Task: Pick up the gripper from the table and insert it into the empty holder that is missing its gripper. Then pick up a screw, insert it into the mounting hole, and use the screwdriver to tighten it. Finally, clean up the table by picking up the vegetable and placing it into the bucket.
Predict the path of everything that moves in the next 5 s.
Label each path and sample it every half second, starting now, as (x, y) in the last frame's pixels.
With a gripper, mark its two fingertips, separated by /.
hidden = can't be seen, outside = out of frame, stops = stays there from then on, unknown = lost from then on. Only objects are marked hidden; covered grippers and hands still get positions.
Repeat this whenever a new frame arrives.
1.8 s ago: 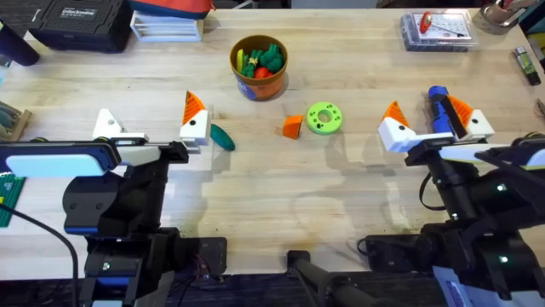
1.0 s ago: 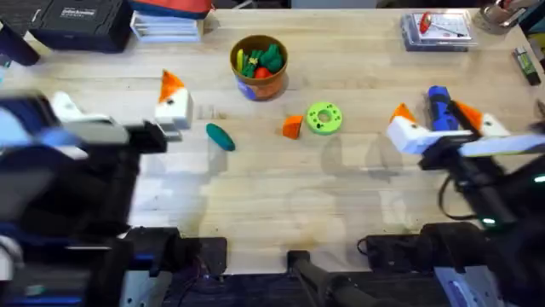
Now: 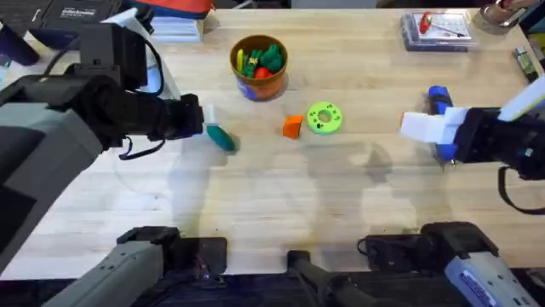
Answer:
robot's left gripper: (203, 123)/(225, 118) (207, 100)/(244, 99) (231, 63)/(266, 69) (215, 68)/(259, 83) (218, 93)/(260, 120) (230, 110)/(266, 135) (258, 125)/(289, 160) (259, 126)/(290, 161) (259, 126)/(290, 161) (260, 129)/(290, 160) (269, 138)/(295, 173)
robot's right gripper: (409, 113)/(457, 114) (409, 114)/(457, 114) (409, 114)/(457, 114) (409, 114)/(457, 114) (409, 114)/(457, 114) (409, 114)/(457, 114) (409, 114)/(457, 114) (409, 114)/(457, 114) (409, 114)/(457, 114) (409, 113)/(456, 114) (376, 119)/(417, 112)

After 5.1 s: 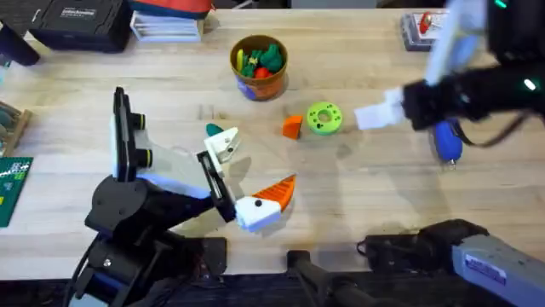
orange gripper finger piece: (293, 127) (293, 127) (293, 127) (293, 127) (293, 129) (315, 109) (364, 107) (336, 113) (295, 137) (267, 145) (260, 147)
robot's right gripper: (364, 117)/(402, 105) (316, 131)/(342, 105) (294, 133)/(309, 105) (293, 133)/(302, 112) (299, 125)/(299, 125) (316, 113)/(316, 113) (396, 88)/(396, 88) (357, 115)/(357, 115) (315, 137)/(315, 137) (284, 141)/(284, 141) (277, 143)/(277, 143)

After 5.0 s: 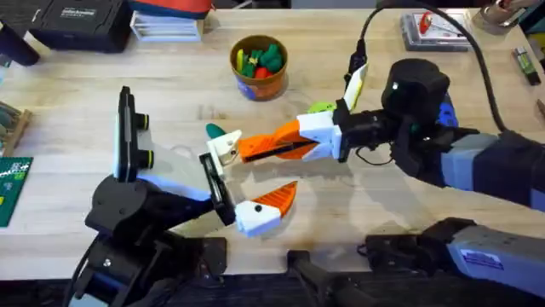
orange gripper finger piece: (260, 147) (245, 142) (236, 139) (236, 140) (239, 141) (242, 143) stops
robot's left gripper: (275, 145)/(298, 184) (271, 140)/(296, 176) (266, 135)/(293, 168) (266, 136)/(293, 169) (270, 139)/(295, 175) (271, 140)/(296, 176) stops
robot's right gripper: (277, 143)/(277, 143) (258, 136)/(258, 136) (244, 132)/(244, 132) (243, 131)/(244, 133) (239, 132)/(243, 139) (238, 131)/(243, 142) (238, 126)/(246, 142) (239, 129)/(249, 147) (249, 131)/(256, 147) (252, 139)/(256, 147) (250, 142)/(250, 143)

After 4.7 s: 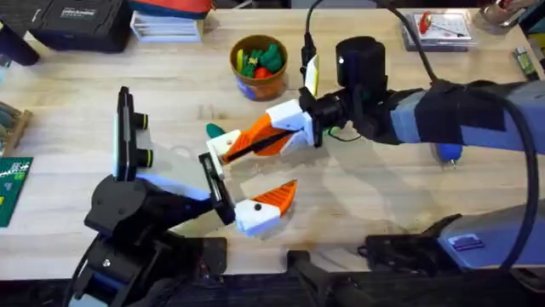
robot's right gripper: (253, 142)/(254, 144) (248, 140)/(249, 143) (242, 140)/(248, 149) (241, 124)/(255, 151) (280, 69)/(286, 95) (305, 71)/(325, 91) (303, 123)/(339, 113) (303, 132)/(337, 119) (302, 132)/(336, 118) (306, 129)/(327, 118) (312, 128)/(320, 124)

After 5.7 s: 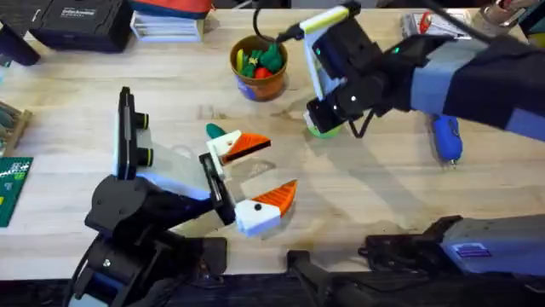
small black screw: hidden hidden (308, 96) (310, 79) hidden hidden hidden hidden hidden hidden hidden
robot's right gripper: (318, 119)/(318, 119) (318, 98)/(318, 98) (309, 90)/(309, 90) (306, 66)/(306, 66) (269, 90)/(269, 90) (253, 108)/(253, 108) (249, 113)/(249, 113) (232, 117)/(232, 117) (227, 127)/(227, 127) (224, 131)/(224, 131) (229, 129)/(229, 129)

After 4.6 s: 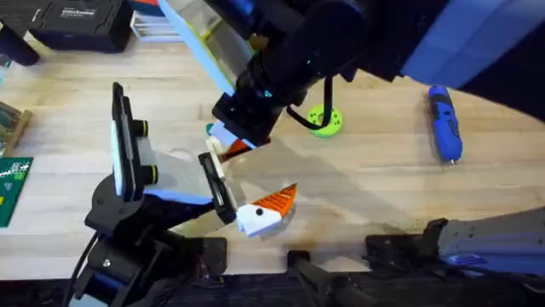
orange gripper finger piece: (244, 142) (244, 142) (244, 142) hidden (244, 142) (244, 142) (244, 142) (244, 143) (259, 163) stops
small black screw: hidden hidden hidden hidden (229, 140) (229, 140) (229, 140) (230, 142) (238, 163) stops
robot's left gripper: (274, 142)/(298, 185) (274, 142)/(298, 185) (274, 142)/(298, 185) (274, 142)/(298, 185) (274, 142)/(298, 185) (274, 142)/(298, 185) (274, 142)/(298, 185) (275, 143)/(298, 185) (285, 162)/(285, 162) stops
robot's right gripper: (225, 130)/(225, 130) (229, 129)/(229, 129) (224, 138)/(224, 138) (218, 152)/(246, 109) (260, 121)/(298, 82) (332, 144)/(372, 117) (334, 165)/(368, 132) (330, 198)/(349, 148) (331, 193)/(352, 144) (380, 119)/(425, 108) (447, 99)/(494, 102)

